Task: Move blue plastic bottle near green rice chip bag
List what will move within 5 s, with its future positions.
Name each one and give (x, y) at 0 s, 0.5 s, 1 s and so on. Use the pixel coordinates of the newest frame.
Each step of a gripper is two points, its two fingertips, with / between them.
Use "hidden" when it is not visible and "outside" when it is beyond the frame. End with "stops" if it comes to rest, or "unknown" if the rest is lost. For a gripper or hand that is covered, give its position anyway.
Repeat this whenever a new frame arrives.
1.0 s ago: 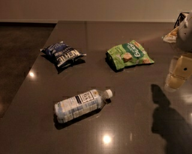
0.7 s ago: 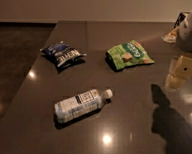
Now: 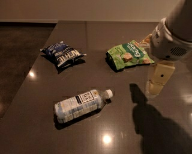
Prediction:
blue-labelled plastic bottle: (82, 106) (82, 106) (82, 106) (82, 106) (82, 106) (82, 106) (84, 102) (97, 88) (112, 72) (119, 70) (122, 70)
robot gripper: (151, 96)/(139, 45) (130, 106)/(114, 55) (112, 117)/(94, 65) (101, 122)/(85, 74) (94, 124)/(80, 82) (91, 116)/(84, 92) (92, 110)/(88, 91) (103, 97)/(100, 78) (115, 82)/(114, 64) (122, 79)/(121, 62) (124, 80)/(124, 60)

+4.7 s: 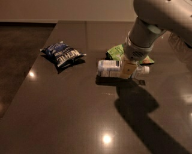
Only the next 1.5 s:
robot gripper: (124, 78)/(123, 61) (125, 80)/(124, 60) (125, 82)/(125, 58) (126, 84)/(125, 57)

